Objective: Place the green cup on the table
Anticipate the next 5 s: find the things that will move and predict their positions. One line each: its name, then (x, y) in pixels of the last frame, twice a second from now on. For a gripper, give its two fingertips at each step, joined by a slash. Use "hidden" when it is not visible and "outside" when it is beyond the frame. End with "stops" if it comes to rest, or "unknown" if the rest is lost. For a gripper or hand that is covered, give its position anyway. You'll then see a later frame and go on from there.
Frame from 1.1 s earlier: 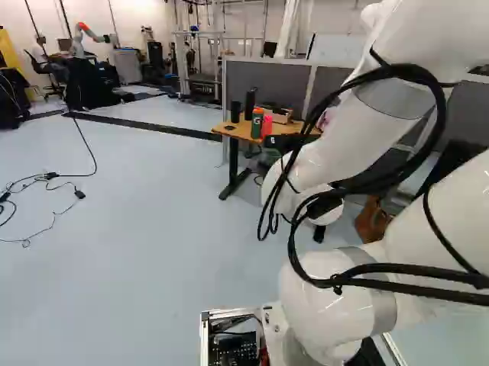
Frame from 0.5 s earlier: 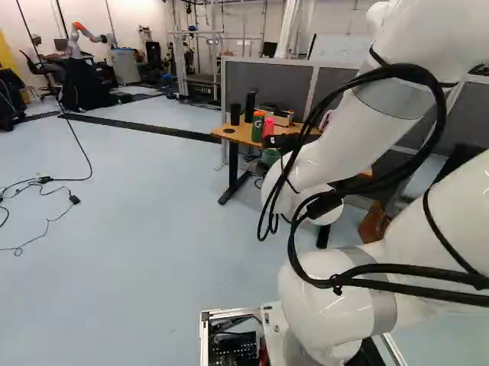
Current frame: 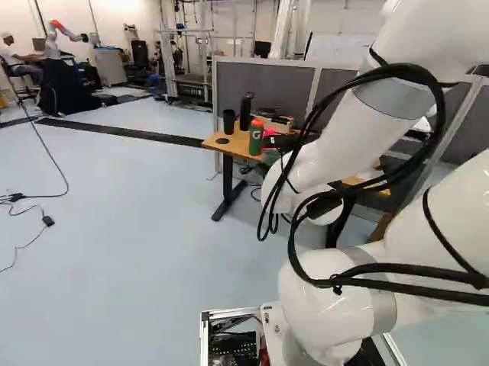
black robot gripper: (261, 163)/(281, 167) (262, 163)/(282, 167) (267, 159)/(287, 163) (273, 154)/(293, 158) (279, 150)/(298, 154) (285, 146)/(303, 150) (286, 146)/(305, 150) (287, 148)/(305, 152) (284, 150)/(307, 154) (282, 151)/(308, 156) (281, 152)/(308, 158)

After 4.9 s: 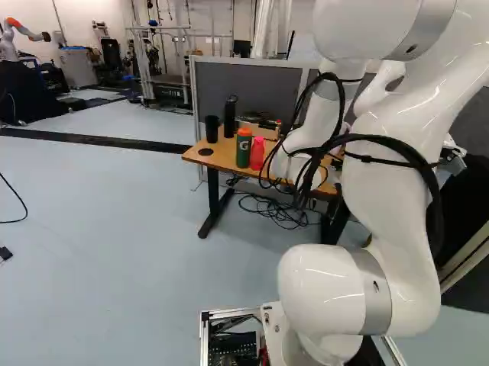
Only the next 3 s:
black robot gripper: (281, 152)/(309, 157) (279, 155)/(307, 161) (277, 156)/(306, 162) (275, 154)/(303, 160) (269, 153)/(298, 159) (261, 157)/(291, 163) (255, 162)/(286, 168)

